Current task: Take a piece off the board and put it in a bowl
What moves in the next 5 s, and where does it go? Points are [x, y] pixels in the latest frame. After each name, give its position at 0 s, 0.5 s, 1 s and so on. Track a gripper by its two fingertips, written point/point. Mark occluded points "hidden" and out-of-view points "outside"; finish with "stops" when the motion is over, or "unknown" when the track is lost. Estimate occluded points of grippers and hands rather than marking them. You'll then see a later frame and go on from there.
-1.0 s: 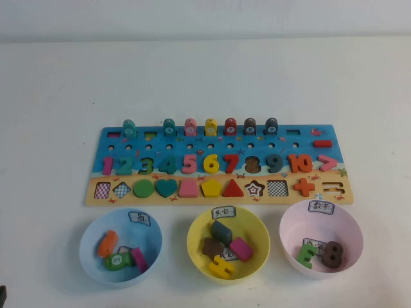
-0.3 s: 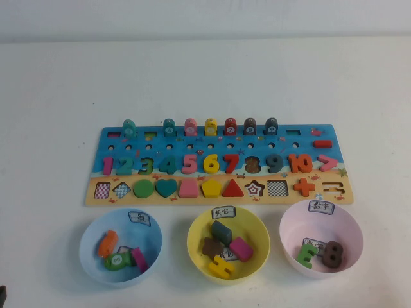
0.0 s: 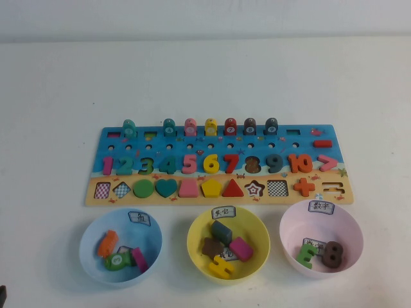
dark blue number 9: [274, 163] [274, 163] [274, 163] [274, 163] [274, 163] [274, 163] [274, 163] [274, 163] [274, 163] [274, 164] [267, 147]
blue and tan puzzle board: [219, 166] [219, 166] [219, 166] [219, 166] [219, 166] [219, 166] [219, 166] [219, 166] [219, 166] [218, 166] [212, 160]
robot's right gripper: outside outside outside outside [357, 105]/[357, 105] [269, 138]/[269, 138] [264, 156]/[276, 146] [272, 160]/[289, 152] [265, 171]/[285, 162] [268, 167]/[280, 162] [262, 145]/[274, 140]

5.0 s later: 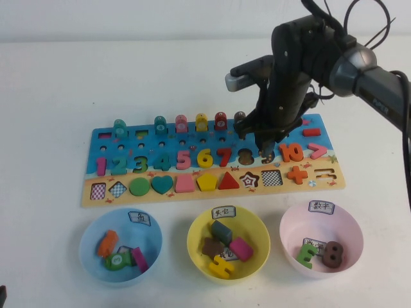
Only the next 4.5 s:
dark blue number 9: [267, 147] [249, 117] [209, 183] [281, 214] [316, 223] [303, 226] stops
robot's right gripper: [262, 145]/[274, 140] [242, 117]/[255, 111] [174, 214]/[183, 199] [279, 234]/[291, 221] [326, 223]/[343, 212] [346, 199]/[355, 193] outside outside outside outside

